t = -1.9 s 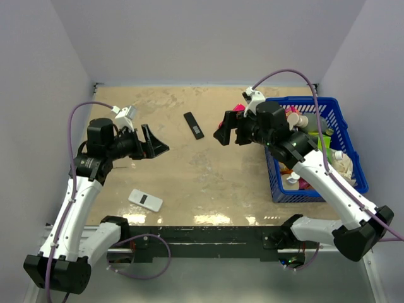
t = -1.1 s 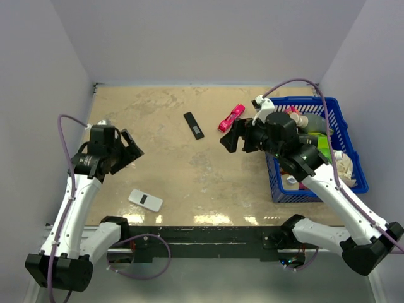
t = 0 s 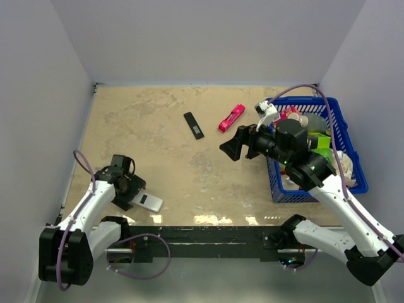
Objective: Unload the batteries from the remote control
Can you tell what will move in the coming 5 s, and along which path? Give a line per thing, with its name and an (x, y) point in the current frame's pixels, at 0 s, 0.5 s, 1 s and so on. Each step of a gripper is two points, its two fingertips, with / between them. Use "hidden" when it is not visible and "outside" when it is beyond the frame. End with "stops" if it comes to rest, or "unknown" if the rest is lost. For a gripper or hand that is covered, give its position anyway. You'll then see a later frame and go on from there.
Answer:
white remote control: (145, 200) (151, 200) (163, 197) (172, 194) (172, 194) (172, 194) (172, 194) (174, 188) (181, 177) stops
white battery cover: (135, 196) (142, 194) (155, 190) (166, 186) (168, 184) hidden hidden (169, 177) (175, 168) stops
robot's left gripper: (132, 205)/(143, 189) (139, 201)/(146, 190) (154, 198)/(161, 188) (163, 192)/(174, 180) (141, 164)/(158, 151) (131, 158)/(150, 150) (134, 159)/(153, 153) (143, 159)/(158, 155) (165, 160)/(173, 160) (170, 162)/(178, 163) (173, 165)/(177, 165)
robot's right gripper: (221, 145)/(238, 138) (218, 147)/(233, 139) (218, 150)/(233, 142) (214, 160)/(228, 153) (180, 191)/(197, 181) (169, 203)/(186, 194) (168, 206)/(184, 197) (176, 202)/(186, 195) (184, 184)/(194, 177) (184, 189)/(193, 182) (183, 188)/(192, 181)

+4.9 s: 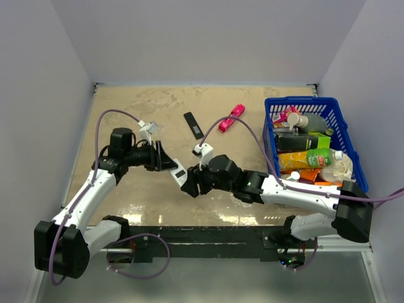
white remote control: (181, 175) (180, 179) (181, 177) (182, 176) (183, 177) (185, 179) (192, 187) (199, 189) (203, 188) stops
white battery cover: (175, 165) (176, 166) (176, 165) (177, 163) (177, 165) (177, 166) (176, 168) (164, 171) (166, 174) (169, 178) (172, 181)
robot's left gripper: (172, 165)/(178, 165) (176, 166)/(177, 166) (177, 164)/(178, 164) (176, 163)/(178, 163) (177, 166)/(178, 165) (176, 166)/(178, 165) (176, 166)/(176, 166) (166, 169)/(166, 169) (168, 171)/(168, 171) (169, 177)/(170, 176) (170, 180)/(174, 179)
robot's right gripper: (182, 187)/(191, 180) (188, 188)/(191, 185) (180, 193)/(195, 182) (180, 190)/(190, 183) (182, 193)/(192, 186) (186, 196)/(195, 189) (192, 200)/(202, 193) (199, 201)/(209, 196) (202, 200)/(213, 195) (201, 197)/(213, 192) (201, 196)/(213, 192)

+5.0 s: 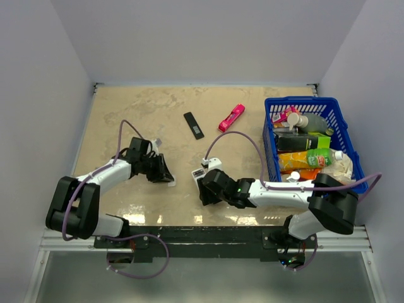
black remote control: (194, 126) (194, 126) (194, 126) (194, 126) (194, 126) (194, 126) (194, 126) hidden hidden (203, 138) (194, 146)
black battery cover: (190, 119) (190, 119) (190, 119) (190, 119) (190, 119) (190, 119) (190, 119) hidden hidden (199, 131) (190, 139)
robot's left gripper: (171, 180)/(173, 179) (162, 166)/(176, 164) (152, 162)/(170, 160) (140, 152)/(160, 151) (135, 150)/(155, 148) (135, 150)/(155, 148) (135, 151)/(155, 149) (134, 151)/(155, 149) (134, 151)/(154, 149) (135, 151)/(155, 149) (136, 153)/(155, 151)
robot's right gripper: (201, 196)/(213, 192) (202, 198)/(214, 193) (201, 198)/(216, 192) (194, 166)/(211, 162) (201, 144)/(217, 140) (199, 134)/(214, 131) (195, 133)/(209, 129) (192, 135)/(205, 131) (195, 135)/(202, 133) (202, 143)/(209, 140) (200, 155)/(208, 153)

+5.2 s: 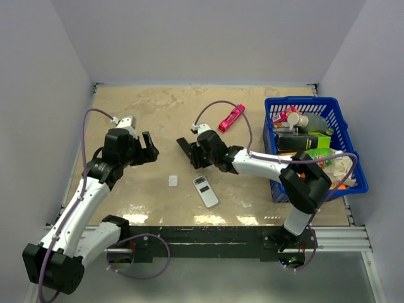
black remote control: (189, 151) (178, 157) (180, 159) (180, 160) (181, 164) (185, 166) stops
black battery cover: (184, 145) (172, 149) (175, 151) (174, 152) (175, 156) (179, 157) stops
robot's left gripper: (139, 155)/(158, 152) (153, 154)/(168, 150) (161, 153)/(175, 151) (165, 155)/(176, 153) (168, 157)/(175, 155) (173, 156)/(177, 155) (175, 158)/(178, 156) (172, 167)/(180, 163) (172, 165)/(180, 162) (174, 166)/(179, 163) (177, 163)/(180, 162)
robot's right gripper: (192, 162)/(200, 158) (184, 170)/(191, 165) (187, 172)/(194, 168) (185, 173)/(192, 169) (187, 175)/(194, 171) (190, 179)/(196, 175) stops

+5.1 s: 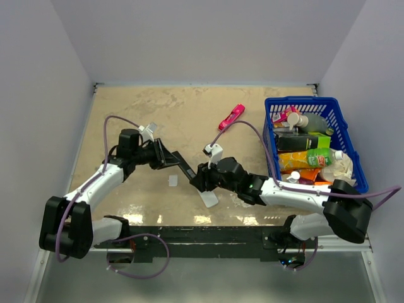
black remote control: (186, 167) (184, 170) (183, 168) (183, 168) (184, 168) (185, 170) (187, 172) (191, 172) (197, 178) (195, 176) (190, 174)
black battery cover: (179, 159) (179, 160) (178, 159) (179, 159) (180, 159) (179, 161) (180, 164) (184, 164) (190, 170) (188, 168) (183, 166)
robot's left gripper: (178, 163)/(180, 161) (178, 163)/(179, 162) (177, 163)/(179, 162) (176, 162)/(179, 160) (174, 165)/(184, 162) (175, 168)/(183, 166) (177, 164)/(180, 163) (178, 163)/(182, 162) (174, 162)/(176, 162) (171, 162)/(183, 159) (178, 170)/(187, 168)
robot's right gripper: (191, 180)/(198, 176) (186, 180)/(196, 173) (182, 180)/(192, 174) (184, 179)/(190, 175) (185, 179)/(191, 175) (186, 179)/(192, 175) (190, 181)/(196, 177) (192, 181)/(198, 177) (199, 186)/(206, 182) (197, 184)/(204, 180) (191, 181)/(197, 177)

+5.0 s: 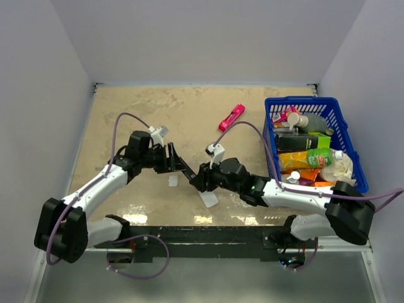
black remote control: (190, 174) (192, 175) (194, 176) (195, 178) (196, 178) (198, 178) (197, 177) (195, 174) (188, 168) (184, 166) (189, 169)
black battery cover: (183, 165) (185, 167) (187, 168) (186, 170) (176, 167) (166, 165) (158, 169) (155, 176) stops
robot's left gripper: (178, 169)/(187, 168) (183, 166)/(187, 165) (179, 166)/(184, 165) (181, 165)/(183, 165) (178, 163)/(179, 162) (165, 156)/(167, 156) (152, 165)/(154, 165) (151, 163)/(162, 160) (164, 149)/(174, 147) (166, 158)/(176, 154) (161, 159)/(176, 154)
robot's right gripper: (191, 180)/(197, 177) (192, 183)/(198, 179) (196, 186)/(202, 182) (198, 187)/(204, 183) (199, 186)/(205, 182) (201, 186)/(207, 182) (199, 181)/(206, 177) (199, 181)/(206, 177) (189, 172)/(196, 170) (186, 172)/(192, 170) (189, 173)/(196, 170)

